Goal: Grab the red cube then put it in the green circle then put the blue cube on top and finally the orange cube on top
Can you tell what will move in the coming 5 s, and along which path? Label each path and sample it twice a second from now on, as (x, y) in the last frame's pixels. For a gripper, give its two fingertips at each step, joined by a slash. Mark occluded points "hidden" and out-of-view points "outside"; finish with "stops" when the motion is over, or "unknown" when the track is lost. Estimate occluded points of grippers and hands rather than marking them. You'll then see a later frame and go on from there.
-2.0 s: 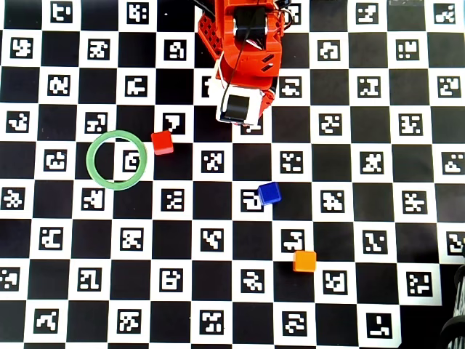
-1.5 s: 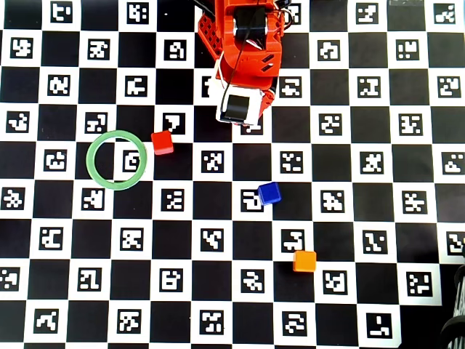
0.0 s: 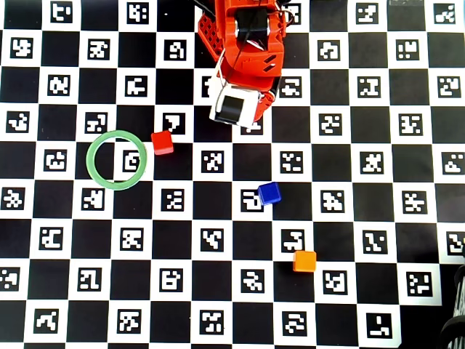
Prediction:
red robot gripper: (244, 121)/(248, 122) (246, 119)/(251, 127) (230, 120)/(233, 144) (201, 123)/(201, 158) (170, 127)/(172, 164) (162, 132)/(162, 174) (161, 135)/(163, 179) (161, 135)/(168, 179) (158, 135)/(165, 171) (153, 134)/(159, 161) (149, 133)/(153, 151)

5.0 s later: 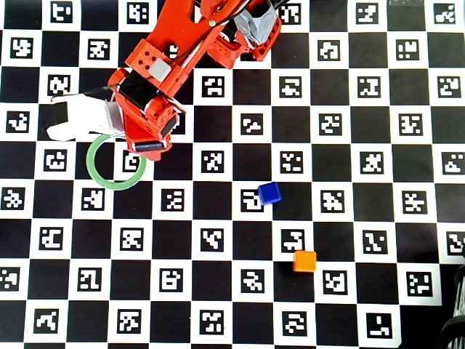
red robot gripper: (149, 133)/(153, 151) (124, 133)/(126, 151) (112, 144)/(113, 162) (110, 149)/(110, 168) (110, 151)/(111, 169) (111, 150)/(112, 168) (113, 149)/(113, 167) (113, 149)/(113, 174) (112, 149)/(112, 187) (108, 146)/(108, 187) (134, 149)/(131, 191)

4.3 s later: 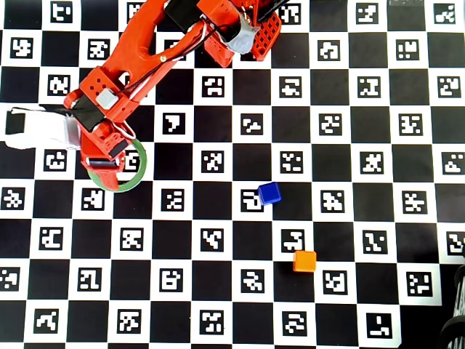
red robot gripper: (111, 148)/(113, 189) (104, 143)/(101, 185) (179, 158)/(176, 201) (254, 173)/(250, 216) (270, 181)/(267, 224) (273, 184)/(274, 228) (272, 184)/(275, 230) (269, 185)/(275, 231) (268, 185)/(275, 228) (269, 183)/(274, 211) (240, 175)/(242, 193)

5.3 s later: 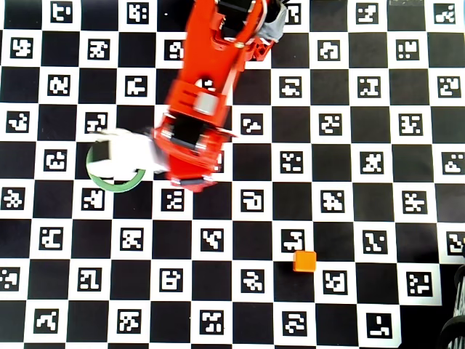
red robot gripper: (196, 164)/(194, 182) (118, 135)/(118, 153) (107, 139)/(107, 157) (99, 143)/(99, 161) (105, 145)/(105, 163) (110, 146)/(110, 164) (110, 145)/(110, 164) (110, 145)/(110, 165) (146, 161)/(144, 188) (181, 176)/(179, 211) (217, 191)/(214, 234)

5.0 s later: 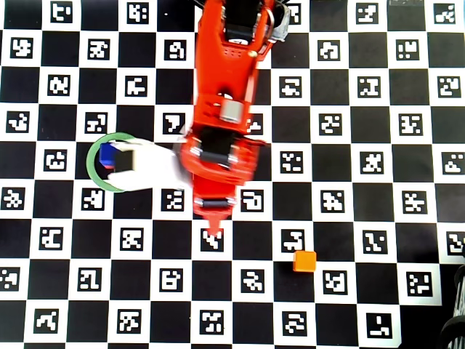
red robot gripper: (217, 191)/(214, 234) (269, 221)/(267, 266) (311, 247)/(310, 294) (308, 252)/(310, 301) (306, 253)/(308, 303) (306, 253)/(308, 299) (305, 253)/(307, 283) (293, 244)/(294, 263) (232, 201)/(233, 220) (171, 159)/(173, 178) (127, 135)/(129, 153)

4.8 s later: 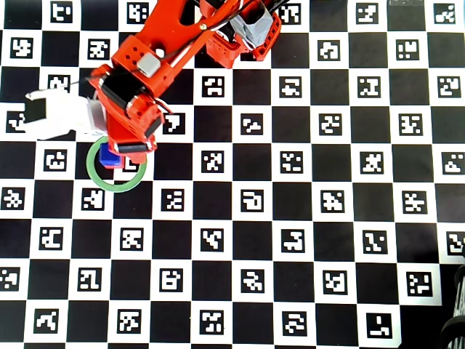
red robot gripper: (134, 134)/(137, 152) (117, 136)/(118, 154) (104, 138)/(103, 157) (107, 140)/(106, 159) (112, 142)/(110, 163) (128, 144)/(125, 176) (145, 146)/(139, 190) (186, 152)/(185, 179) (226, 158)/(231, 168) (236, 145)/(242, 150) (239, 128)/(244, 131)

